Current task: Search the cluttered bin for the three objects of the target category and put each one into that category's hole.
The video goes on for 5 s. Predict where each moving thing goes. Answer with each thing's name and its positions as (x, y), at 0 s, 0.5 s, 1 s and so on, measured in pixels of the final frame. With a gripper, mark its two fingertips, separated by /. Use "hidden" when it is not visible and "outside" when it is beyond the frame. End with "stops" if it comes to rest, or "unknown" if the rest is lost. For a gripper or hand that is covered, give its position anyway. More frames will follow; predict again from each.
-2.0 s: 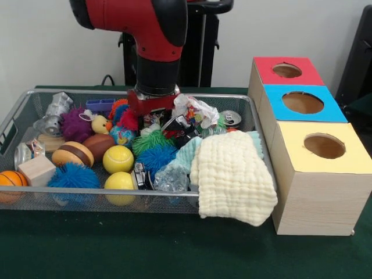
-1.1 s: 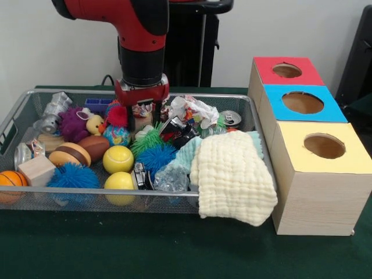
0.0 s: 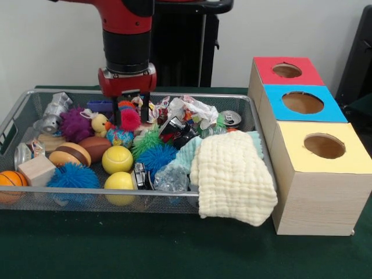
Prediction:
pink spiky ball: (128, 120) (128, 120) (120, 117) (124, 119) (125, 120) (124, 119) (123, 119) (124, 119) (123, 119) (123, 119) (130, 122)
gripper: (138, 121)/(119, 125) (130, 114)/(111, 117) (115, 111)/(97, 114) (106, 114)/(87, 117) (106, 117)/(87, 120) (107, 120)/(89, 124) (100, 118)/(82, 122) (101, 118)/(83, 122) (90, 123)/(90, 123) (91, 125)/(91, 125) (94, 120)/(94, 120)

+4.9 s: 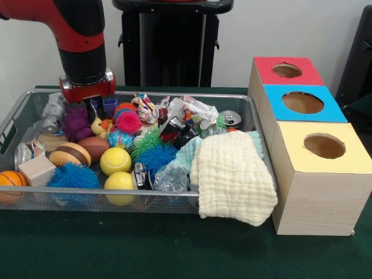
yellow plush duck: (102, 130) (98, 121) (91, 99) (97, 81) (144, 81) (208, 76) (234, 71) (246, 72) (254, 69) (259, 64) (264, 58)
yellow tennis ball: (115, 162) (114, 162) (108, 165) stops
gripper: (94, 122)/(94, 122) (89, 108)/(89, 108) (81, 83)/(81, 83) (80, 66)/(80, 66) (136, 68)/(136, 68) (204, 62)/(204, 62) (224, 57)/(224, 57) (239, 58)/(239, 58) (253, 55)/(253, 55) (259, 50)/(259, 50) (260, 42)/(260, 42)

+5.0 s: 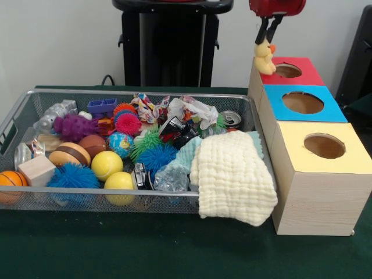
yellow plush duck: (264, 58) (264, 53) (271, 55) (276, 62) (279, 65) (287, 65) (292, 64) (292, 62) (286, 58) stops
gripper: (260, 44)/(260, 44) (259, 38)/(259, 38) (266, 39)/(266, 39) (270, 46)/(270, 46) (276, 50)/(276, 50) (282, 50)/(282, 50) (288, 49)/(288, 49) (290, 48)/(290, 48) (284, 44)/(284, 44) (279, 40)/(279, 40) (280, 41)/(280, 41)

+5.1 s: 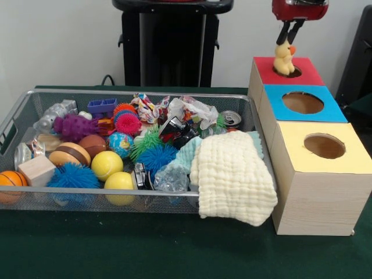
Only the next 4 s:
yellow plush duck: (284, 58) (286, 67) (287, 74) hidden hidden hidden hidden hidden hidden
gripper: (280, 43)/(280, 43) (283, 52)/(283, 52) (291, 52)/(276, 52) (291, 52)/(275, 52) (239, 50)/(220, 48) (150, 37)/(128, 32) (191, 41)/(170, 38) (233, 53)/(214, 52) (232, 58)/(214, 57)

